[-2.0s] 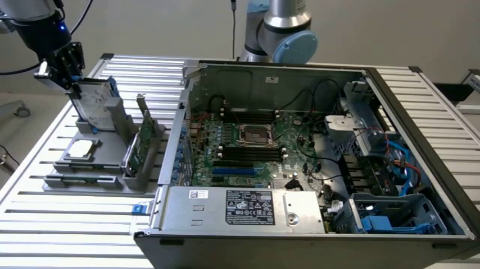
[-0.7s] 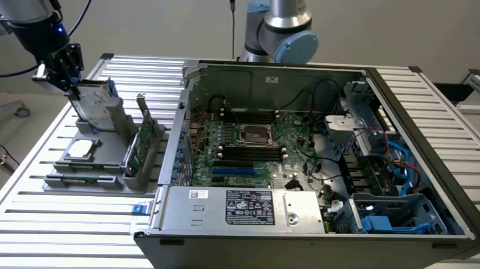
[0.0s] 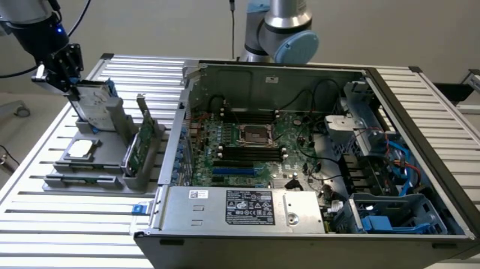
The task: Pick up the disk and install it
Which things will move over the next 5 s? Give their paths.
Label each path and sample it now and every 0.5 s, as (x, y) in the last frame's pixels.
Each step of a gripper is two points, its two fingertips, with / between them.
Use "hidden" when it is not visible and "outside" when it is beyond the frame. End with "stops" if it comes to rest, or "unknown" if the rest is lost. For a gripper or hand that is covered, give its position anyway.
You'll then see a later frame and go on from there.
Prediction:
hard disk in blue caddy: (98, 108) (98, 108) (97, 106) (95, 102) (93, 97) (91, 88) (89, 78) (86, 69) (88, 60) (96, 53) (104, 46)
gripper: (81, 93)/(76, 100) (81, 93)/(76, 100) (81, 93)/(76, 100) (79, 89)/(74, 96) (74, 81)/(69, 88) (70, 72)/(64, 79) (65, 63)/(60, 70) (64, 53)/(59, 60) (68, 43)/(62, 49) (74, 32)/(68, 38) (82, 23)/(76, 29)

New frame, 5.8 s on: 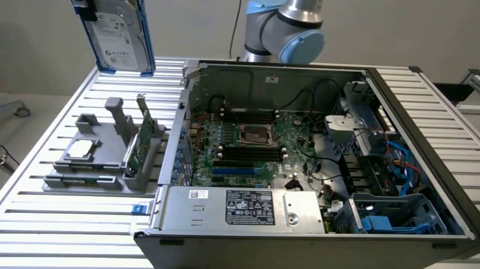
hard disk in blue caddy: (117, 34) (128, 34) (140, 34) (151, 34) (164, 35) (177, 36) (189, 37) (202, 38) (216, 39) (230, 41) (244, 43)
gripper: (97, 14)/(92, 20) (109, 14)/(104, 20) (121, 14)/(116, 20) (133, 14)/(128, 20) (145, 15)/(141, 21) (158, 16)/(155, 22) (171, 17)/(168, 23) (184, 17)/(182, 24) (197, 18)/(196, 25) (211, 20)/(209, 27) (222, 22)/(221, 29)

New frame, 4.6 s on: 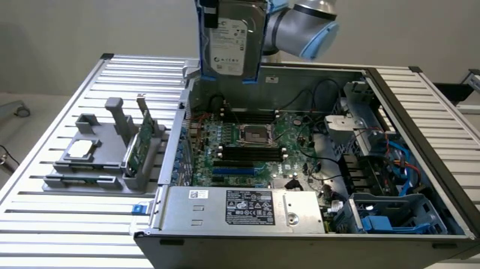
hard disk in blue caddy: (233, 41) (246, 43) (259, 45) (273, 48) (287, 52) (300, 56) (313, 60) (327, 64) (339, 69) (351, 74) (361, 79)
gripper: (213, 20)/(212, 27) (225, 23)/(224, 30) (237, 26)/(237, 33) (251, 29)/(251, 37) (265, 33)/(265, 41) (279, 37)/(280, 45) (291, 41)/(293, 49) (303, 45)/(305, 54) (315, 49)/(318, 58) (327, 54)/(330, 64) (335, 59)/(339, 69)

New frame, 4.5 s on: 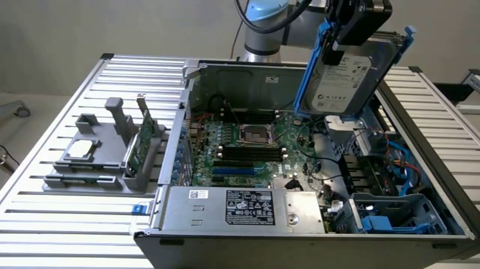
hard disk in blue caddy: (351, 74) (361, 79) (371, 83) (382, 89) (393, 94) (404, 100) (414, 104) (421, 109) (428, 115) (432, 126) (435, 136)
gripper: (327, 54)/(330, 64) (335, 59)/(339, 69) (344, 64)/(349, 75) (355, 69)/(360, 80) (367, 75)/(373, 86) (377, 80)/(384, 93) (388, 85)/(395, 98) (399, 88)/(407, 101) (408, 91)/(417, 106) (418, 101)/(428, 116) (428, 114)/(439, 131)

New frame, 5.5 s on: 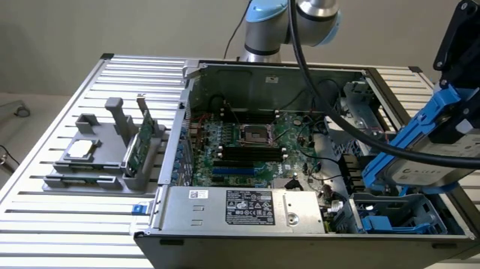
hard disk in blue caddy: (439, 147) (435, 154) (430, 160) (426, 166) (426, 168) (425, 170) (425, 173) (424, 175) (422, 178) (420, 180) (419, 183)
gripper: (428, 122)/(439, 140) (424, 129)/(434, 147) (419, 135)/(429, 153) (414, 141)/(424, 158) (413, 144)/(423, 162) (413, 147)/(423, 165) (416, 148)/(426, 166) (417, 152)/(428, 169) (418, 155)/(429, 173) (417, 157)/(427, 175) (415, 159)/(425, 177)

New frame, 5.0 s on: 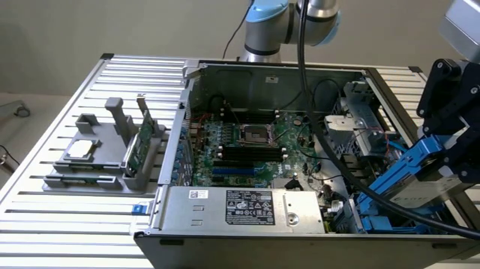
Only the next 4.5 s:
hard disk in blue caddy: (419, 183) (416, 185) (414, 186) (412, 188) (411, 189) (409, 190) (408, 191) stops
gripper: (415, 159)/(425, 177) (413, 161)/(423, 179) (411, 163)/(421, 181) (409, 166)/(419, 183) (407, 168)/(416, 186) (404, 169)/(414, 187) (403, 169)/(412, 187) stops

